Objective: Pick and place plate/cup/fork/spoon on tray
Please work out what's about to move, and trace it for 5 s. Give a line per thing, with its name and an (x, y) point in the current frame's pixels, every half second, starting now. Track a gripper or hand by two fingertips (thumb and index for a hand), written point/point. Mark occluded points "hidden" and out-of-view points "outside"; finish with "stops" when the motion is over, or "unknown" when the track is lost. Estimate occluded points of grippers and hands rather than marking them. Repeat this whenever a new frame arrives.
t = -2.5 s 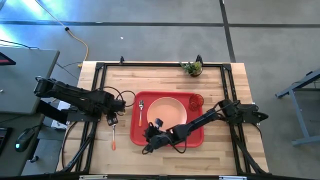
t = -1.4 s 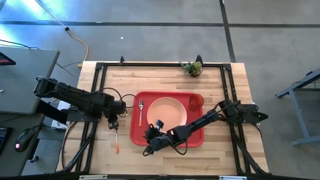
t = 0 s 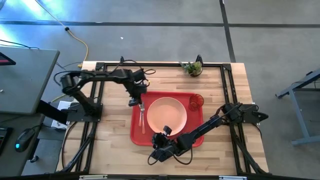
robot's left gripper: (141, 103)/(141, 103) (148, 101)/(148, 101) (146, 93)/(146, 95) (151, 96)/(150, 97) (139, 102)/(139, 102) (130, 97)/(130, 97) (131, 92)/(131, 92) (128, 93)/(128, 93) (126, 90)/(126, 90) stops
robot's right gripper: (150, 141)/(152, 138) (151, 143)/(153, 139) (151, 141)/(153, 137) (150, 140)/(151, 136) (142, 123)/(142, 119) (162, 108)/(162, 105) (188, 96)/(188, 93) (198, 100)/(198, 100) (203, 103)/(203, 103) (205, 102)/(205, 102) (202, 105)/(202, 105)

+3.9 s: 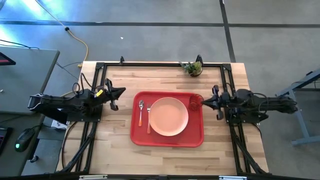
robot's left gripper: (126, 88)/(126, 88) (122, 88)/(122, 88) (124, 90)/(124, 90) (124, 91)/(124, 91) (126, 100)/(126, 100) (127, 104)/(127, 104) stops

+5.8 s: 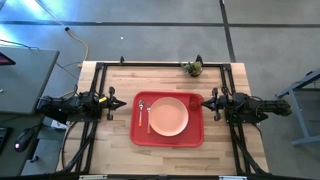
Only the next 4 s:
black computer mouse: (25, 140) (25, 140) (25, 140) (25, 140) (25, 140) (23, 140) (21, 141) stops
human hand: outside outside outside outside outside (12, 142)/(25, 135) (9, 141)/(22, 132) (7, 143)/(19, 133) (10, 143)/(22, 134)

